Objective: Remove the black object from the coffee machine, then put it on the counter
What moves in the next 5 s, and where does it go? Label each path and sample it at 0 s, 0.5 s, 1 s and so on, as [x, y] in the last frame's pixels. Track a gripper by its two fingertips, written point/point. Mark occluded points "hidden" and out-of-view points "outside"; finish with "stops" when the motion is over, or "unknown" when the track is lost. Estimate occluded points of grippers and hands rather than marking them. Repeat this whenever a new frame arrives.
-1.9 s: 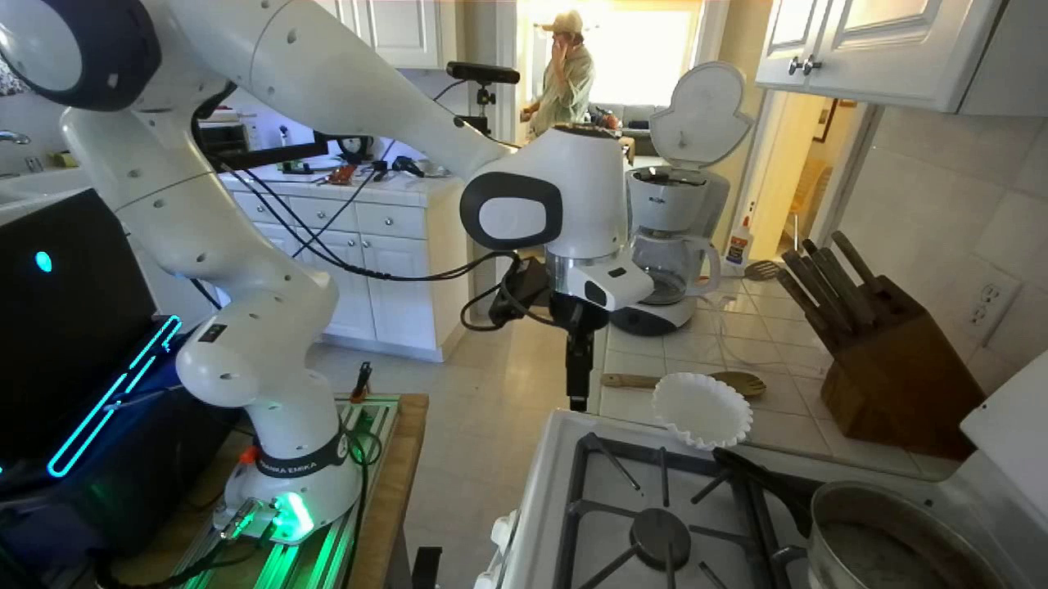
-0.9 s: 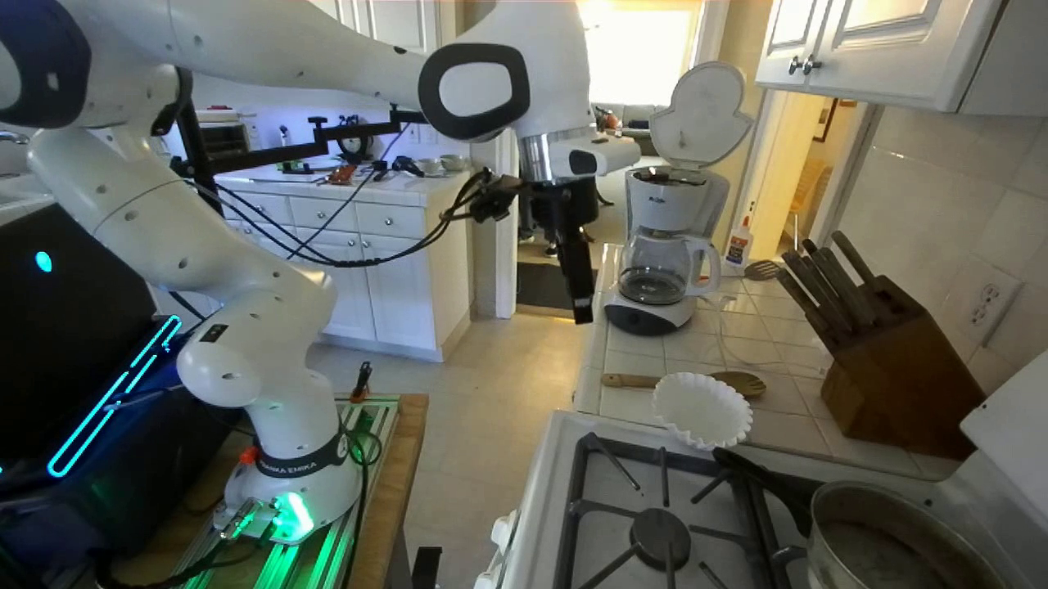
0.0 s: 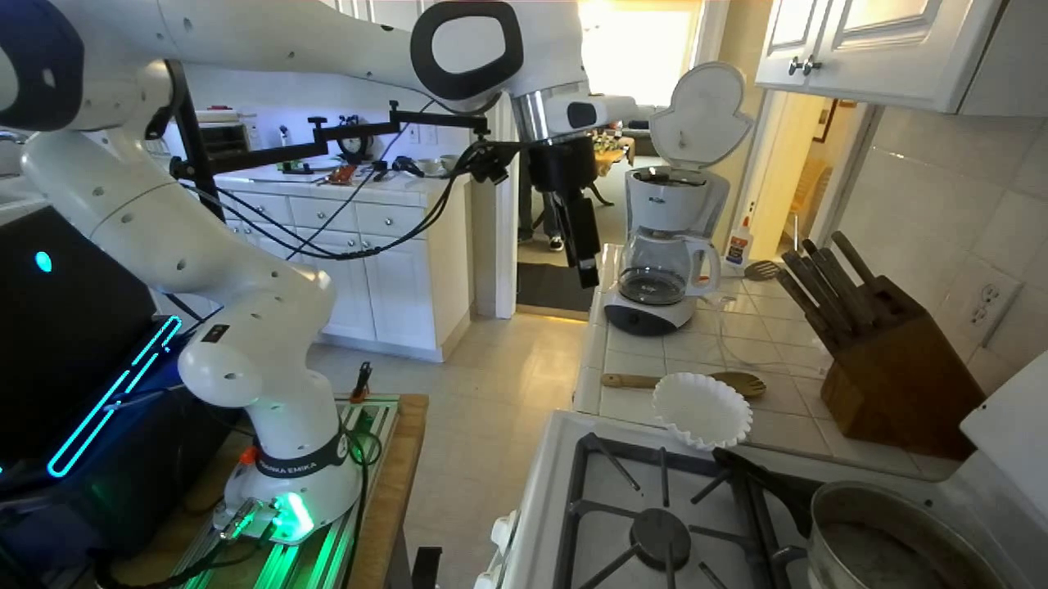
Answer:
gripper: [591, 286]/[579, 268] [623, 240]/[601, 229] [662, 187]/[630, 185] [675, 148]/[635, 152] [678, 130]/[636, 136] [665, 126]/[623, 131] [665, 129]/[623, 133] [653, 157]/[628, 158] [640, 160]/[637, 160] [642, 165]/[642, 165] [642, 171]/[642, 171]

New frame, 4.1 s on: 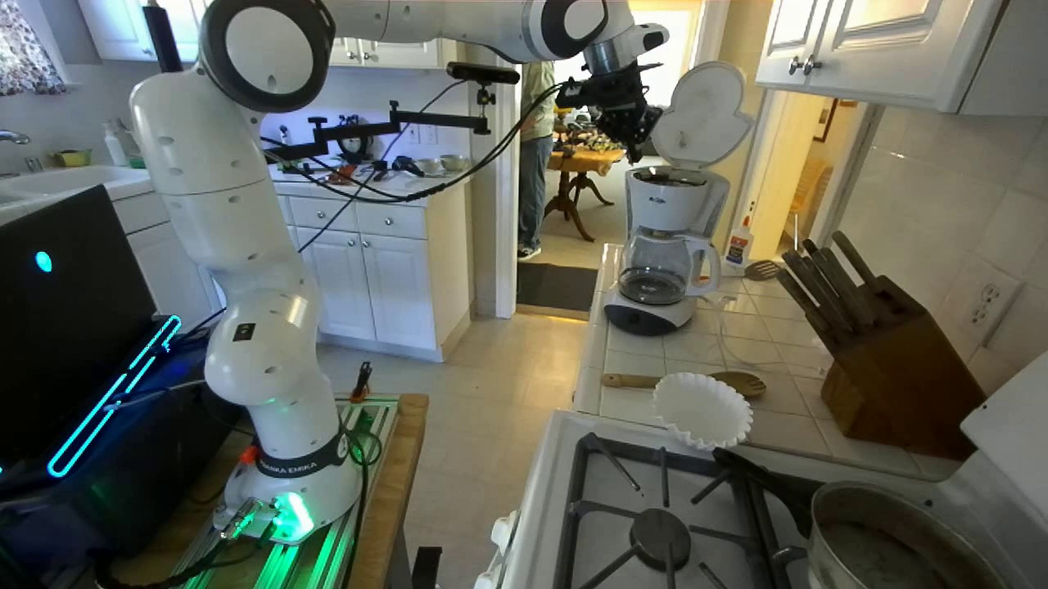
gripper: [639, 160]/[638, 160] [642, 166]/[642, 166] [643, 172]/[642, 172] [646, 177]/[646, 177] [652, 179]/[652, 179] [660, 175]/[660, 175] [668, 175]/[668, 174] [672, 174]/[672, 173] [673, 171]/[673, 171] [660, 160]/[660, 160] [643, 159]/[637, 159]

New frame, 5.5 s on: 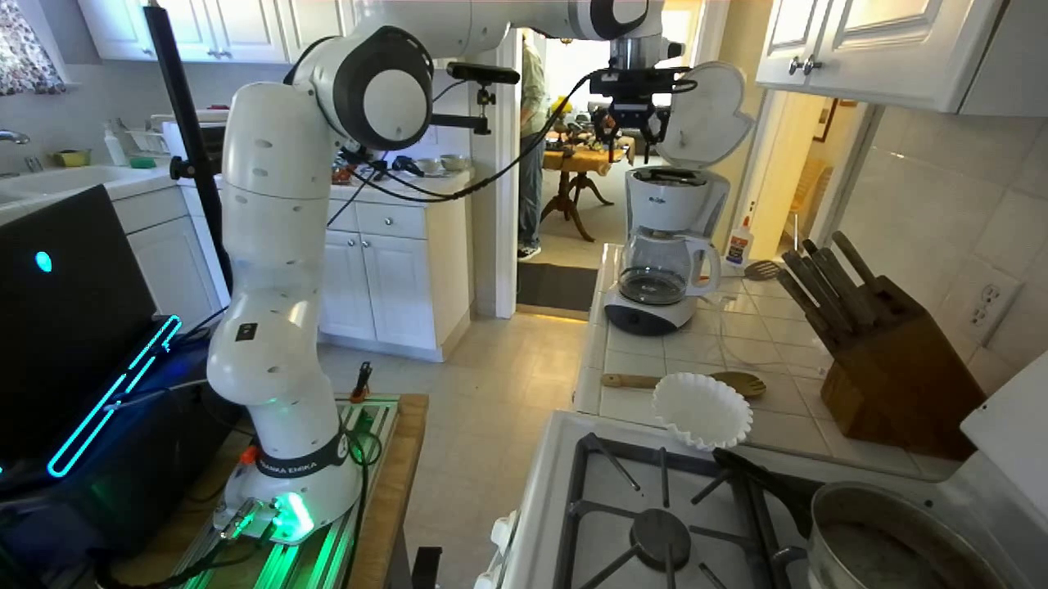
gripper: [646, 163]/[615, 162] [649, 174]/[612, 172] [642, 179]/[619, 178] [645, 176]/[619, 174] [640, 173]/[626, 173] [634, 172]/[634, 172] [640, 160]/[639, 160] [646, 160]/[635, 160] [658, 165]/[624, 164] stops

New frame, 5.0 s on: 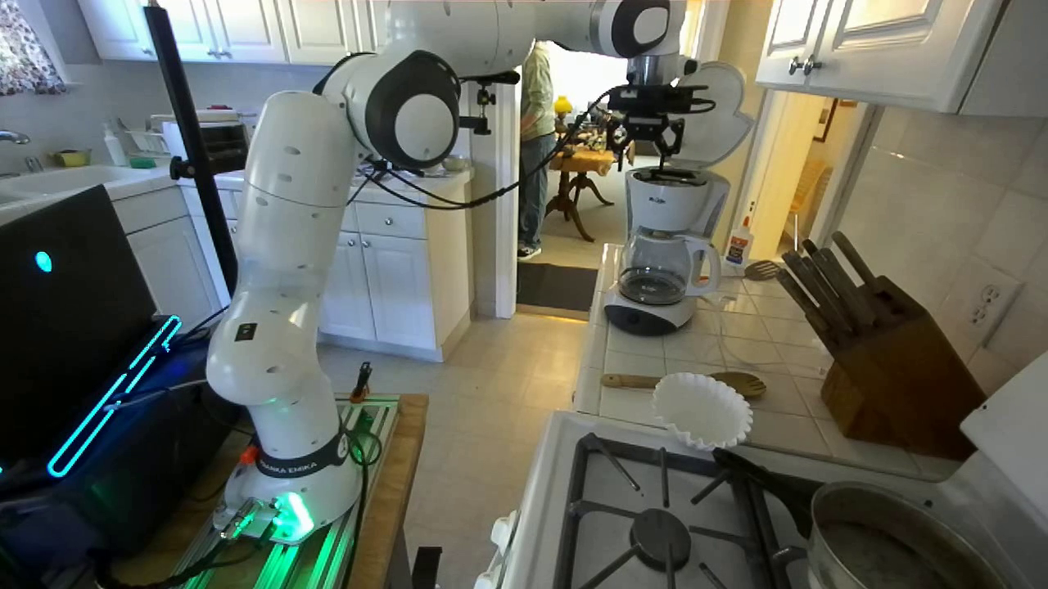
gripper: [661, 173]/[623, 171] [652, 177]/[632, 176] [642, 178]/[638, 177] [645, 178]/[639, 178] [644, 175]/[641, 175] [644, 174]/[641, 174] [644, 174]/[642, 174] [660, 155]/[641, 155] [700, 152]/[655, 160] [707, 172]/[667, 181] [719, 174]/[681, 184]

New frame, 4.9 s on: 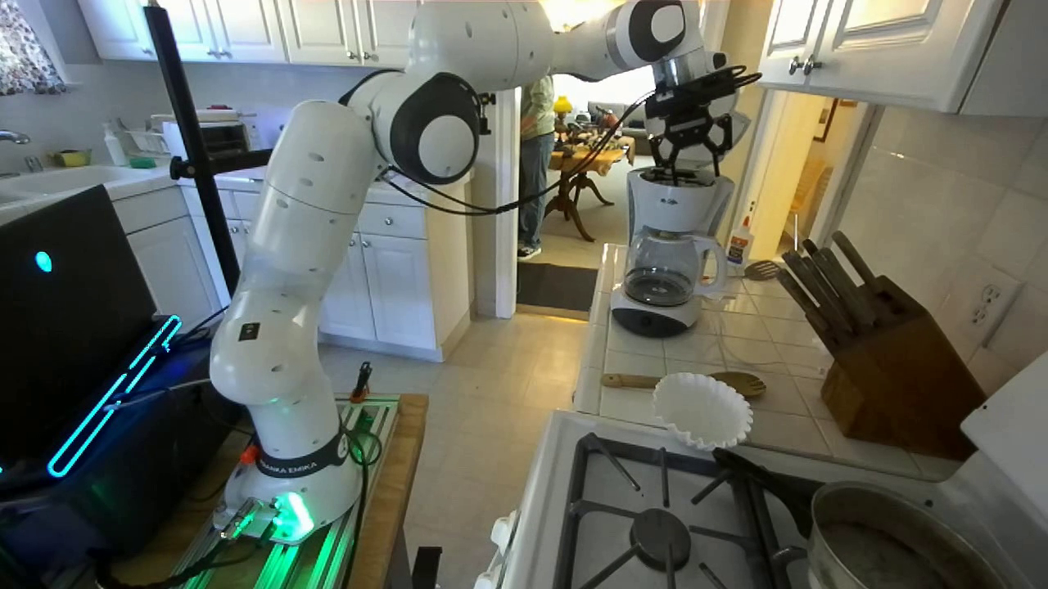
gripper: [717, 175]/[679, 185] [724, 175]/[691, 184] [734, 177]/[702, 187] [732, 179]/[713, 186] [721, 180]/[717, 181] [722, 175]/[718, 176] [723, 165]/[719, 166] [726, 150]/[722, 151] [731, 138]/[727, 139] [741, 109]/[738, 109] [738, 110]/[734, 110]

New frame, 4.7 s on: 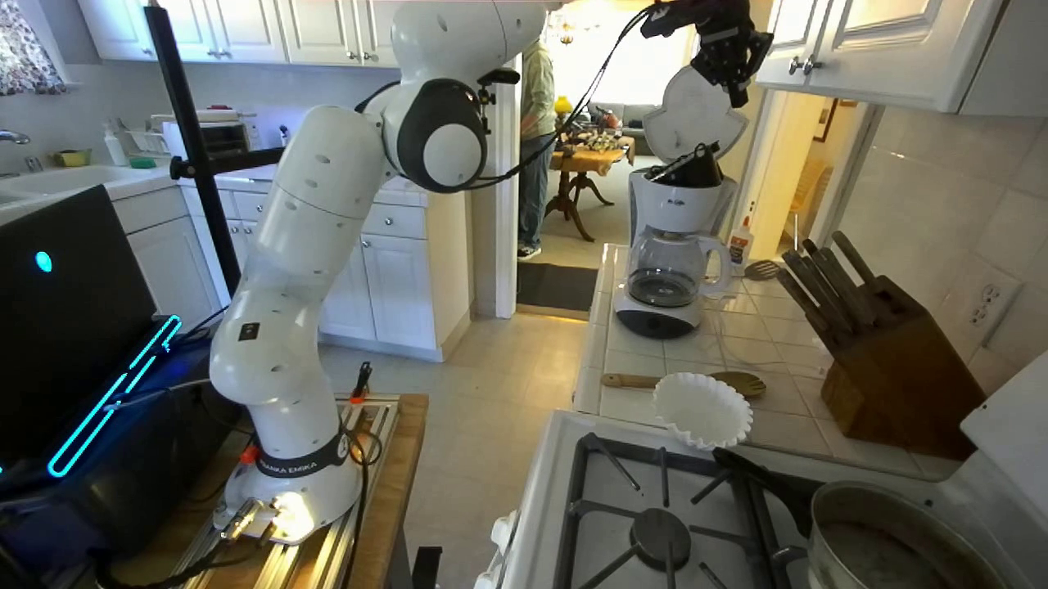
black filter basket: [686, 172] [686, 172] [686, 172] [685, 171] [684, 170] [683, 169] [687, 161] [701, 134] [698, 147] [659, 189] [645, 233]
gripper: [745, 105]/[742, 105] [724, 114]/[717, 115] [720, 115]/[690, 116] [728, 149]/[686, 144] [720, 170]/[693, 165] [716, 163]/[711, 162] [718, 159]/[714, 159] [735, 119]/[731, 119] [733, 130]/[730, 130] [686, 182]/[683, 181] [659, 232]/[657, 231]

